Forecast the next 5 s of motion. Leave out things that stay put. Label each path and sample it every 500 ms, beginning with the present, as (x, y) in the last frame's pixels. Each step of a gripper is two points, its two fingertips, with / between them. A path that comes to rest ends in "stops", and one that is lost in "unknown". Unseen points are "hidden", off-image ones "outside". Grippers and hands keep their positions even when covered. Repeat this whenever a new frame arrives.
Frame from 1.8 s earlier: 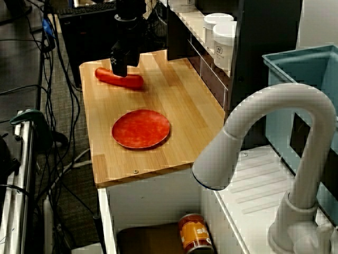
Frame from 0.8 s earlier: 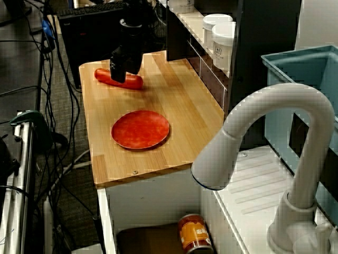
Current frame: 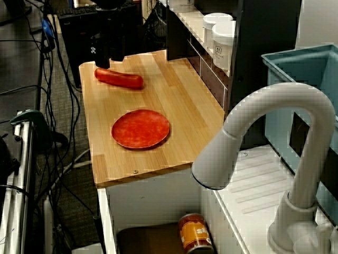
red sausage: (119, 79) (119, 79) (119, 78) (119, 79) (115, 81) (118, 75) (124, 91) (130, 107) (136, 123) stops
black robot gripper: (104, 68)/(118, 60) (106, 74)/(119, 66) (109, 81)/(120, 72) (110, 86)/(120, 78) (106, 88)/(117, 79) (107, 82)/(122, 73) (112, 99)/(128, 88) (118, 115)/(135, 103) (124, 132)/(142, 118) (127, 129)/(146, 116) (122, 113)/(142, 102)

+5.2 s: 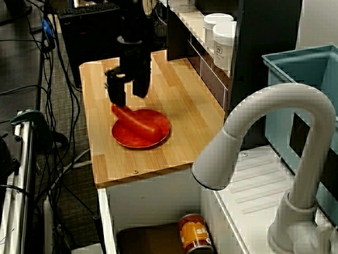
red sausage: (136, 122) (137, 120) (136, 121) (133, 123) (132, 124) (131, 124) (129, 116) (127, 94) (134, 59) (124, 57) (124, 64)
black robot gripper: (119, 105)/(140, 96) (115, 94)/(136, 86) (111, 92)/(133, 84) (105, 101)/(129, 93) (109, 122)/(133, 109) (120, 136)/(141, 121) (123, 129)/(141, 116) (121, 105)/(136, 94) (130, 69)/(141, 59) (122, 66)/(132, 56) (121, 70)/(131, 61)

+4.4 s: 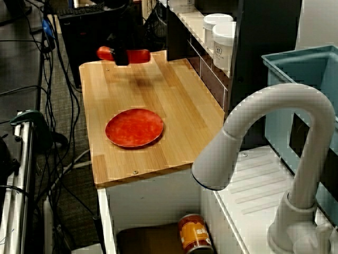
red sausage: (124, 56) (124, 62) (124, 69) (124, 76) (122, 80) (122, 79) (122, 79) (121, 81) (120, 82) stops
black robot gripper: (122, 65)/(132, 56) (121, 69)/(131, 60) (120, 73)/(130, 64) (119, 77)/(130, 68) (115, 67)/(126, 59) (116, 53)/(127, 45) (118, 49)/(128, 42) (115, 63)/(125, 55) (110, 69)/(123, 62) (111, 73)/(124, 65) (115, 79)/(125, 70)

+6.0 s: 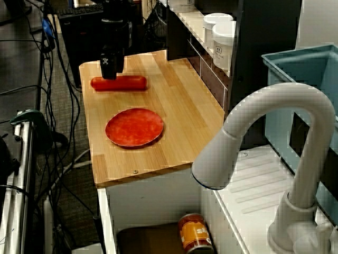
red sausage: (119, 83) (119, 84) (118, 85) (119, 85) (116, 80) (110, 78) (104, 84) (116, 102) (125, 114) (129, 118) (132, 121)
black robot gripper: (109, 79)/(118, 72) (112, 80)/(120, 72) (112, 89)/(121, 79) (115, 90)/(123, 80) (113, 87)/(122, 77) (105, 86)/(118, 77) (97, 93)/(113, 83) (110, 112)/(127, 100) (118, 118)/(134, 105) (116, 105)/(133, 94) (114, 92)/(132, 83)

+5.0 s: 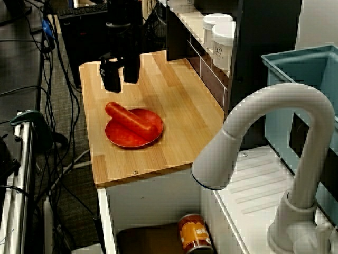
red sausage: (132, 121) (132, 121) (132, 121) (132, 121) (132, 121) (132, 121) (125, 124) (122, 118) (129, 86) (132, 65) (136, 66)
black robot gripper: (114, 92)/(132, 83) (112, 72)/(129, 65) (114, 69)/(130, 61) (110, 87)/(128, 78) (105, 104)/(126, 94) (119, 124)/(138, 110) (118, 133)/(136, 118) (117, 128)/(132, 115) (123, 95)/(136, 84) (127, 72)/(137, 62) (129, 74)/(138, 64)

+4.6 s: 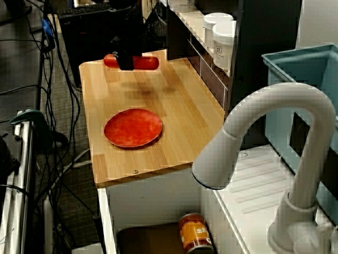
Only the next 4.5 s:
red sausage: (132, 62) (138, 69) (147, 75) (148, 74) (147, 75) (140, 74) (131, 72) (124, 91) (122, 110) (124, 117)
black robot gripper: (127, 70)/(136, 60) (130, 77)/(139, 67) (137, 83)/(144, 72) (138, 80)/(144, 70) (135, 80)/(141, 70) (129, 78)/(135, 69) (116, 75)/(128, 67) (108, 93)/(123, 85) (105, 114)/(121, 104) (107, 122)/(124, 110)

